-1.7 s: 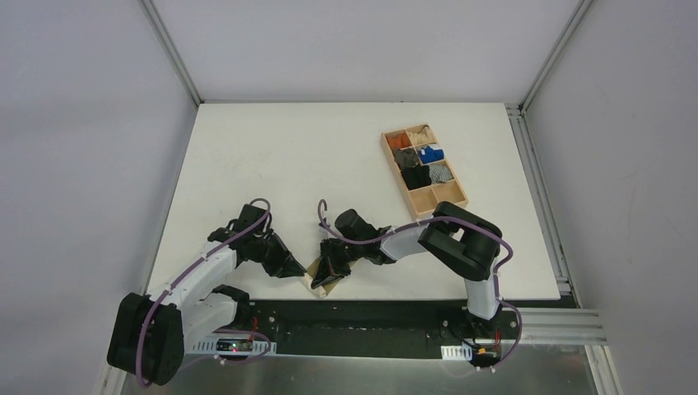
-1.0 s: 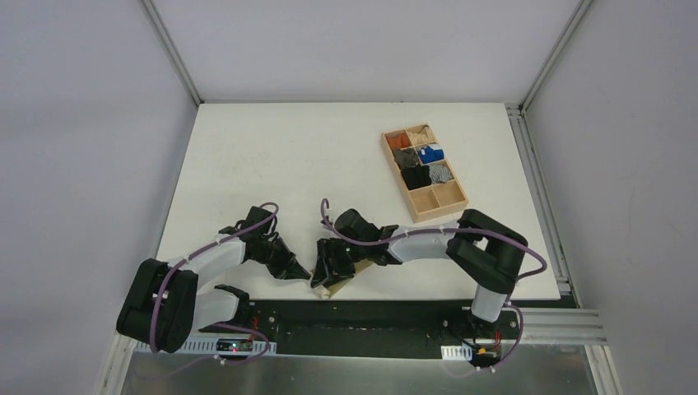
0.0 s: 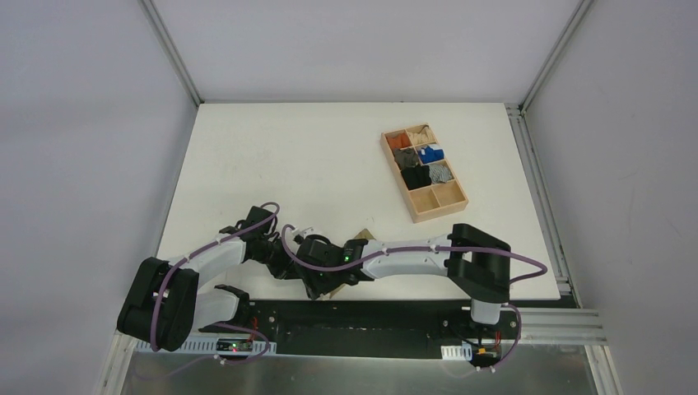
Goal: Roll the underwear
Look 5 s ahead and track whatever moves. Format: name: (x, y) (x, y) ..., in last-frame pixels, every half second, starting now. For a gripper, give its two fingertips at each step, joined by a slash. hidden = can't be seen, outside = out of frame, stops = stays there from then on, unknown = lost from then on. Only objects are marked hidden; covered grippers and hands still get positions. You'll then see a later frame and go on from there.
olive underwear with cream waistband: (344, 263) (344, 263) (344, 262) (343, 263) (342, 263) (342, 263) (343, 264) (344, 264) (340, 257) (334, 249) (333, 246)
robot's left gripper: (306, 277)/(307, 276) (306, 277)/(307, 276) (303, 276)/(308, 270) (298, 274)/(311, 258) (298, 284)/(312, 266) (306, 281)/(313, 272) (312, 276)/(313, 275) (311, 277)/(312, 275) (308, 277)/(309, 276) (306, 271)/(307, 270) (308, 267)/(309, 266)
robot's right gripper: (309, 294)/(322, 287) (318, 293)/(322, 291) (321, 291)/(321, 291) (324, 290)/(324, 290) (322, 289)/(322, 289) (322, 289)/(322, 289) (317, 285)/(330, 283) (359, 264)/(374, 268) (365, 255)/(366, 256) (353, 234)/(358, 236) (343, 254)/(358, 253)

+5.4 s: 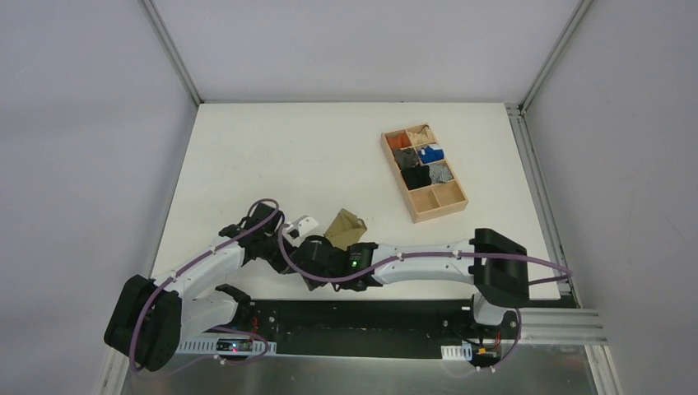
robot's left gripper: (307, 268)/(308, 267) (307, 269)/(308, 268) (307, 268)/(308, 267) (304, 265)/(315, 250) (303, 270)/(314, 258) (307, 268)/(316, 259) (312, 264)/(314, 263) (307, 270)/(308, 269) (306, 273)/(307, 271) (303, 273)/(313, 262) (302, 273)/(315, 259)
robot's right gripper: (305, 274)/(318, 265) (313, 275)/(321, 269) (318, 276)/(318, 276) (319, 271)/(319, 271) (320, 269)/(320, 269) (320, 272)/(320, 272) (319, 267)/(330, 269) (314, 284)/(328, 273) (314, 285)/(322, 276) (324, 277)/(325, 277) (320, 278)/(320, 278)

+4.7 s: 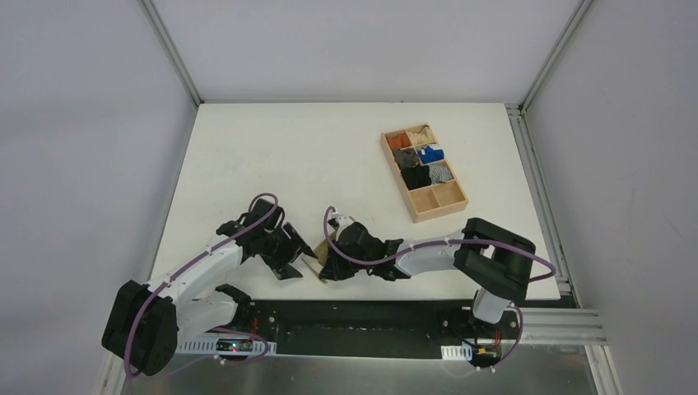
robot's left gripper: (301, 273)/(316, 257) (302, 273)/(315, 260) (311, 267)/(313, 266) (311, 267)/(312, 266) (310, 268)/(312, 267) (302, 274)/(317, 258) (301, 274)/(317, 259) (306, 270)/(315, 262) (314, 265)/(315, 264) stops
robot's right gripper: (321, 276)/(321, 276) (320, 278)/(321, 278) (319, 274)/(327, 279) (306, 274)/(322, 265) (316, 285)/(325, 276) (323, 275)/(323, 274) (320, 273)/(320, 273) (320, 274)/(320, 274) (325, 274)/(333, 280) (289, 330)/(304, 331) (295, 348)/(311, 347)

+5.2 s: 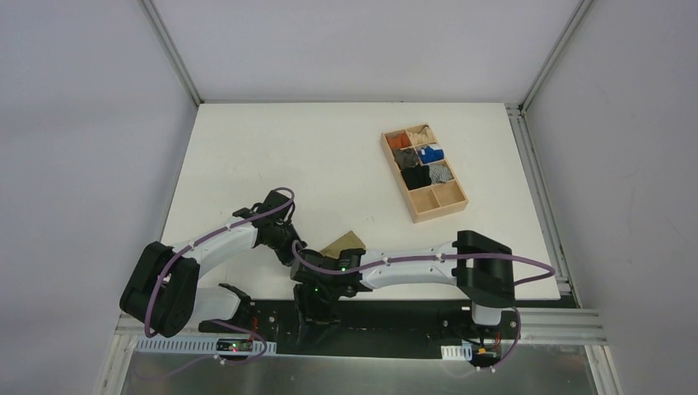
robot's left gripper: (313, 265)/(314, 264) (313, 266)/(314, 265) (313, 266)/(314, 265) (313, 266)/(314, 265) (313, 266)/(314, 265) (312, 263)/(318, 257) (308, 264)/(323, 251) (316, 263)/(328, 252) (327, 257)/(328, 256) (319, 264)/(320, 263) (318, 265)/(320, 264)
robot's right gripper: (299, 339)/(314, 339) (344, 236)/(366, 232) (326, 263)/(344, 251) (313, 279)/(329, 265) (319, 277)/(322, 275) (330, 271)/(330, 271) (333, 269)/(334, 269) (336, 268)/(337, 268) (334, 265)/(339, 270) (323, 267)/(340, 260) (319, 282)/(332, 269)

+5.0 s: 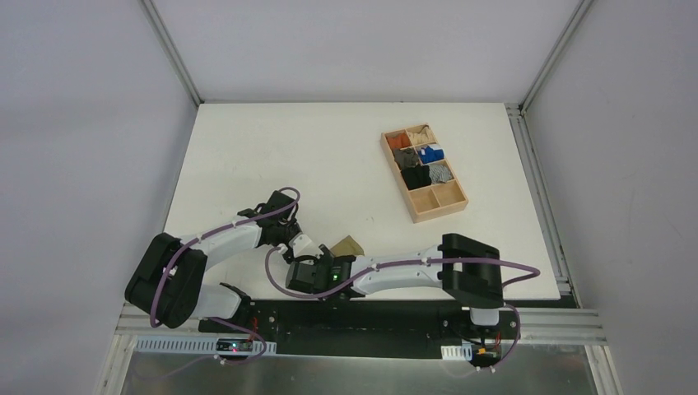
olive underwear with cream waistband: (341, 261) (346, 262) (350, 263) (350, 263) (351, 267) (343, 271) (331, 274) (331, 274) (334, 271) (342, 270) (341, 270)
robot's left gripper: (318, 265)/(320, 264) (314, 265)/(322, 257) (311, 263)/(325, 248) (314, 266)/(332, 252) (335, 258)/(337, 256) (324, 254)/(325, 253) (315, 266)/(316, 265) (315, 265)/(317, 264) (315, 263)/(321, 258) (313, 261)/(330, 249) (322, 263)/(339, 255)
robot's right gripper: (320, 281)/(333, 269) (336, 272)/(336, 272) (344, 270)/(344, 270) (340, 269)/(340, 269) (340, 272)/(341, 272) (333, 260)/(347, 260) (324, 276)/(341, 267) (311, 283)/(327, 274) (326, 277)/(327, 277) (340, 271)/(341, 271) (337, 270)/(337, 270)

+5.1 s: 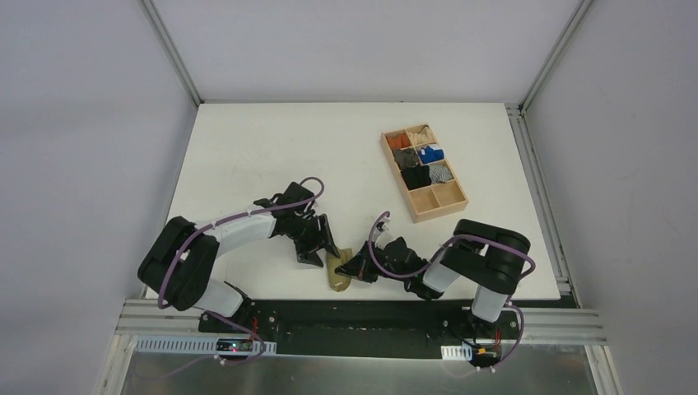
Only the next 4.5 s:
robot's left gripper: (324, 263)/(339, 255) (330, 259)/(332, 258) (320, 262)/(322, 261) (318, 266)/(319, 264) (317, 265)/(319, 264) (308, 265)/(327, 249) (314, 272)/(333, 256) (326, 266)/(328, 264) stops
robot's right gripper: (336, 270)/(337, 270) (332, 265)/(343, 268) (322, 263)/(342, 255) (313, 283)/(329, 270) (326, 275)/(326, 275) (330, 273)/(331, 273) (325, 273)/(325, 273) (328, 277)/(337, 277) (315, 272)/(334, 260) (321, 278)/(335, 266)

